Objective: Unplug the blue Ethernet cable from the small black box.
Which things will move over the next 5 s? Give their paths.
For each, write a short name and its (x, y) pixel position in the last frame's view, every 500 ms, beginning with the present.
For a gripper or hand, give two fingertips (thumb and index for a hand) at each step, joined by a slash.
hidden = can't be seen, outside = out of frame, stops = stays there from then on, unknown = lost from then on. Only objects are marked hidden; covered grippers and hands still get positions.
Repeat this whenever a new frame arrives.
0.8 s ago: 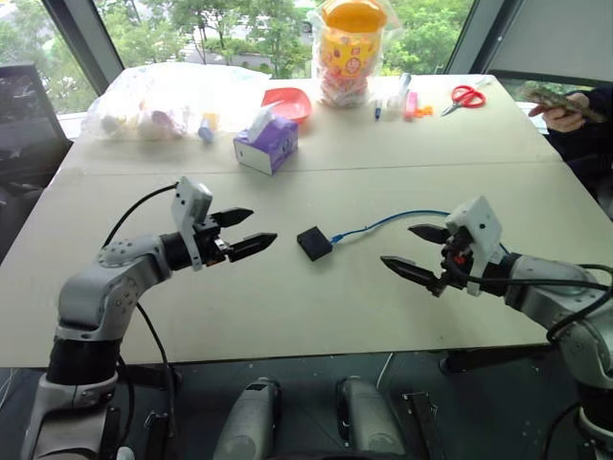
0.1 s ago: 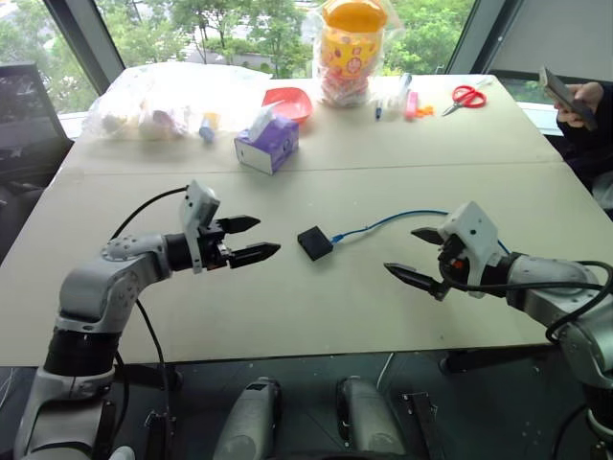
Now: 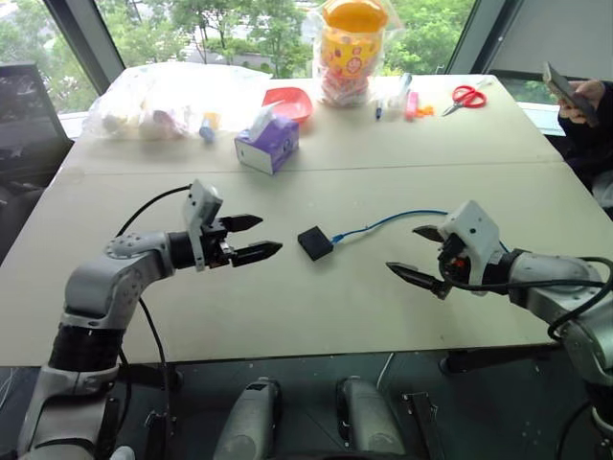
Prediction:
small black box: (314, 243) (312, 243) (309, 243) (305, 233) (314, 205) (319, 199) (314, 208) (311, 214) (313, 223) (314, 229) (312, 233)
blue Ethernet cable: (424, 212) (421, 212) (419, 212) (417, 210) (428, 211) (434, 214) (435, 220) (434, 226) (434, 229) (433, 233) (431, 234)
left gripper: (263, 219)/(284, 245) (263, 222)/(284, 249) (248, 224)/(271, 251) (267, 212)/(289, 238) (295, 198)/(316, 221) (314, 196)/(325, 210) (315, 203)/(318, 214) (313, 208)/(315, 222) (315, 216)/(316, 230) (316, 223)/(316, 236) (314, 227)/(313, 240)
right gripper: (412, 230)/(386, 264) (370, 213)/(363, 249) (336, 224)/(338, 251) (329, 228)/(331, 233) (343, 204)/(344, 210) (350, 198)/(351, 205) (351, 204)/(345, 230) (339, 212)/(332, 240) (334, 224)/(329, 246) (335, 232)/(331, 247) (333, 238)/(330, 246)
human hand: (577, 91)/(550, 89) (568, 78)/(546, 80) (564, 80)/(542, 82) (570, 87)/(548, 94) stops

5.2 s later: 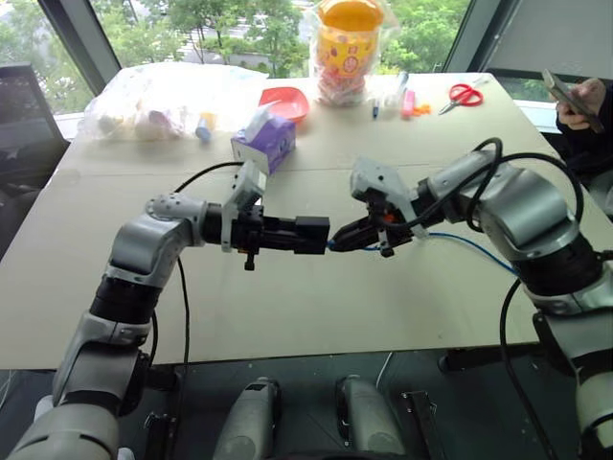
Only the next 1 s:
small black box: (311, 235) (284, 241) (316, 215)
blue Ethernet cable: (430, 234) (458, 228) (450, 213)
left gripper: (313, 229)/(312, 241) (287, 235)/(286, 250) (317, 211)/(323, 219)
right gripper: (332, 240)/(329, 248) (365, 239)/(362, 245) (399, 173)/(382, 202)
human hand: (571, 90)/(551, 97) (568, 89)/(550, 95) (583, 81)/(558, 97)

